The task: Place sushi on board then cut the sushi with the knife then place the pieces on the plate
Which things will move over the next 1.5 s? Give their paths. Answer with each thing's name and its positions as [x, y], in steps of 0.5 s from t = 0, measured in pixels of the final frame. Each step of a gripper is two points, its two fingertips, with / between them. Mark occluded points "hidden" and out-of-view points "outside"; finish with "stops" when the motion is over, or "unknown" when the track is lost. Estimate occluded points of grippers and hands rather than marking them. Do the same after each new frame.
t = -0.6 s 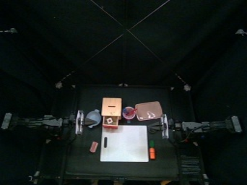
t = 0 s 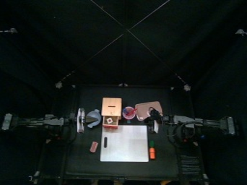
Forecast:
robot's right gripper: [142, 121]/[142, 121] [142, 122]/[144, 114] [140, 119]/[141, 110] [123, 126]/[122, 116]

